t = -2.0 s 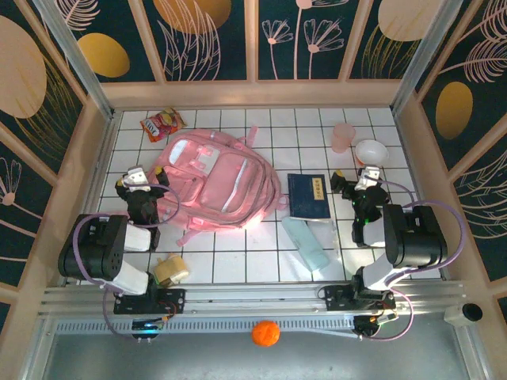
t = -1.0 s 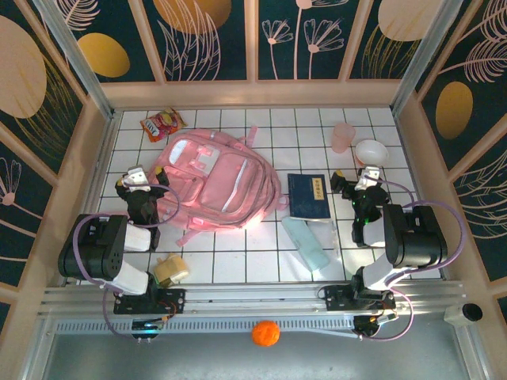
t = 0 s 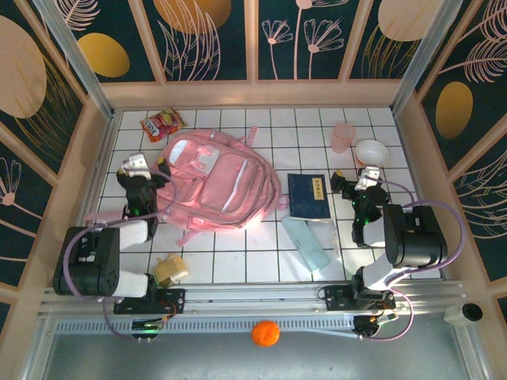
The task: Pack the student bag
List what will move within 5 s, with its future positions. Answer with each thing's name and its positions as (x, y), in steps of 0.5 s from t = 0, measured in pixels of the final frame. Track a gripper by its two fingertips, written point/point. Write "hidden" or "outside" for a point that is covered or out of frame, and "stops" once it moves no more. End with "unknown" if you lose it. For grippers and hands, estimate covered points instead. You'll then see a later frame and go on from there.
pink backpack: (212, 180) (212, 180) (212, 180) (212, 180) (214, 178) (219, 180) (224, 181) stops
robot's left gripper: (129, 166)/(157, 159) (140, 164)/(164, 150) (157, 202)/(172, 184) (173, 209)/(182, 196) (171, 194)/(179, 185) (180, 171)/(190, 163) (174, 159)/(191, 155) (224, 177)/(235, 194) (244, 186)/(249, 208) (248, 189)/(252, 213) (246, 190)/(250, 205)
robot's right gripper: (340, 171)/(366, 173) (348, 132)/(375, 136) (323, 141)/(341, 150) (269, 159)/(279, 162) (263, 184)/(269, 186) (258, 208)/(264, 211) (260, 196)/(273, 203) (290, 177)/(304, 183) (292, 179)/(307, 185) stops

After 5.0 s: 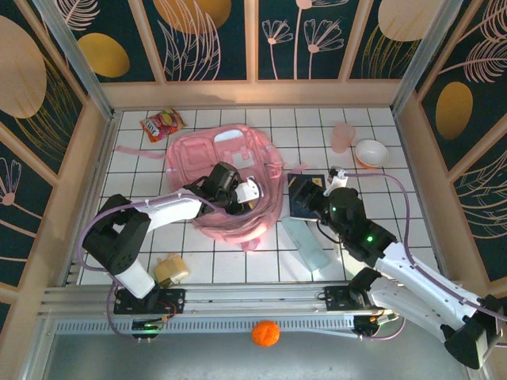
pink backpack: (227, 181) (227, 182) (224, 183) (222, 182) (222, 181) (222, 180) (221, 178) (220, 180) (219, 178) (219, 173) (220, 173)
robot's left gripper: (246, 191)/(250, 205) (243, 189)/(244, 189) (228, 179)/(228, 180) (223, 170)/(223, 171) (223, 167)/(223, 168) (223, 162)/(223, 163) (219, 157)/(220, 158) (219, 160)/(219, 161) (216, 158)/(217, 159) (217, 155)/(217, 155) (227, 154)/(228, 155)
robot's right gripper: (294, 180)/(309, 186) (307, 179)/(323, 187) (300, 186)/(316, 176) (288, 186)/(295, 173) (280, 180)/(284, 168) (280, 179)/(281, 176) (281, 175)/(281, 174) (280, 173)/(281, 172) (280, 170)/(281, 170) (276, 171)/(276, 170) (263, 180)/(264, 180)

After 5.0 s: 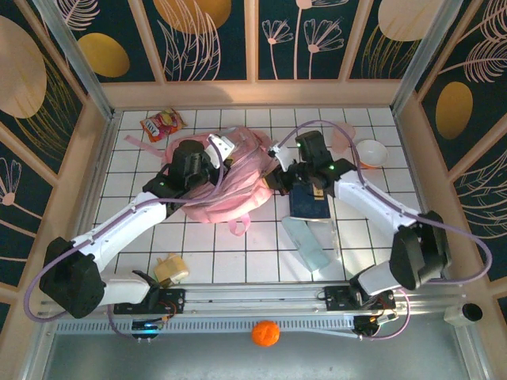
pink backpack: (220, 173) (220, 174) (220, 175) (220, 177) (223, 179) (223, 177) (223, 171) (211, 172) (208, 171) (207, 165) (208, 159)
robot's left gripper: (227, 154)/(228, 155) (229, 157)/(230, 157) (230, 160)/(231, 160) (232, 171)/(243, 176) (218, 182)/(235, 202) (221, 181)/(236, 201) (226, 185)/(226, 185) (218, 181)/(218, 181) (218, 177)/(219, 177) (216, 169)/(217, 169) (216, 155)/(216, 155)
robot's right gripper: (264, 180)/(264, 180) (262, 195)/(262, 195) (258, 198)/(258, 198) (269, 201)/(269, 201) (277, 197)/(277, 197) (277, 196)/(277, 196) (272, 192)/(272, 192) (264, 176)/(265, 176) (262, 172)/(262, 172) (257, 174)/(257, 174) (247, 178)/(247, 178)

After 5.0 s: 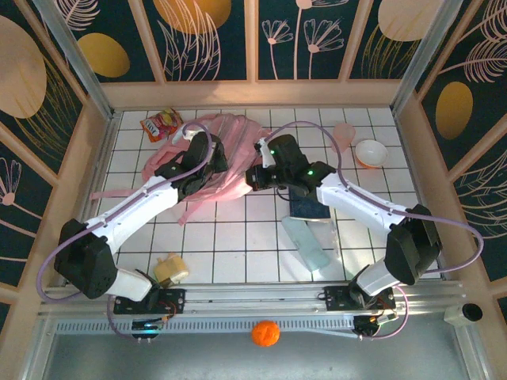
pink backpack: (208, 159) (212, 156) (216, 152) (219, 150) (217, 153) (218, 153) (219, 155) (210, 163) (210, 164) (208, 167) (213, 169)
robot's left gripper: (216, 154)/(216, 154) (216, 141)/(217, 141) (218, 130)/(218, 130) (220, 129)/(220, 129) (222, 129)/(222, 129) (218, 125)/(218, 124) (212, 138)/(212, 138) (211, 150)/(211, 150) (212, 152)/(212, 152) (202, 149)/(202, 149) (204, 155)/(205, 155)
robot's right gripper: (247, 178)/(247, 178) (234, 186)/(235, 186) (218, 192)/(218, 192) (196, 195)/(196, 195) (176, 187)/(177, 187) (179, 205)/(194, 202) (194, 195)/(209, 192) (240, 158)/(253, 163) (245, 155)/(254, 164) (233, 162)/(233, 162) (227, 177)/(228, 177)

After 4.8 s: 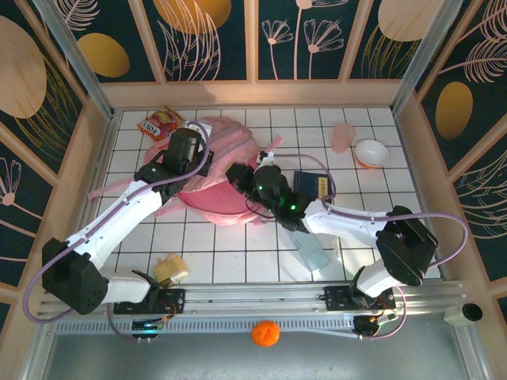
pink backpack: (208, 169) (221, 169) stops
robot's left gripper: (200, 149)/(201, 149) (208, 156)/(211, 157) (189, 143)/(215, 144) (201, 156)/(224, 154) (220, 161)/(240, 154) (270, 173)/(288, 170) (284, 189)/(300, 184) (290, 190)/(303, 187) (294, 190)/(305, 187) (289, 191)/(302, 189) (293, 192)/(305, 190)
robot's right gripper: (228, 169)/(228, 169) (230, 180)/(230, 180) (221, 188)/(221, 188) (218, 198)/(227, 206) (237, 194)/(249, 202) (306, 171)/(316, 178) (325, 198)/(336, 203) (328, 203)/(330, 204) stops

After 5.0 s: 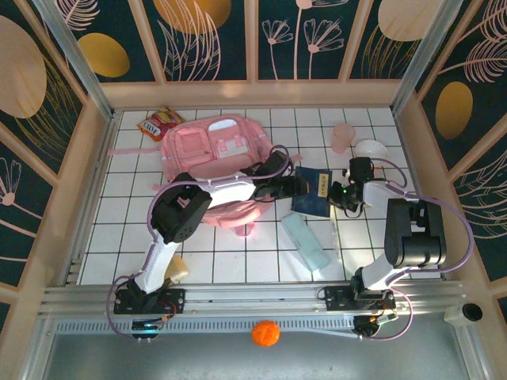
dark blue notebook: (312, 192) (316, 189) (314, 190) (314, 189) (314, 189) (308, 178) (299, 161) (290, 143) (292, 147) (294, 150) (295, 154)
robot's left gripper: (293, 192)/(305, 190) (298, 183)/(310, 180) (296, 185)/(309, 183) (289, 187)/(302, 186) (296, 195)/(306, 194) (303, 191)/(305, 191) (286, 159)/(288, 159) (273, 155)/(274, 157) (283, 157)/(283, 158) (279, 152)/(283, 165) (256, 147)/(266, 174)
robot's right gripper: (328, 201)/(330, 202) (329, 201)/(330, 201) (329, 201)/(330, 201) (329, 200)/(329, 200) (329, 200)/(329, 200) (327, 197)/(330, 199) (334, 155)/(344, 158) (319, 161)/(328, 157) (305, 166)/(312, 159) (309, 164)/(310, 163) (314, 171)/(316, 170)

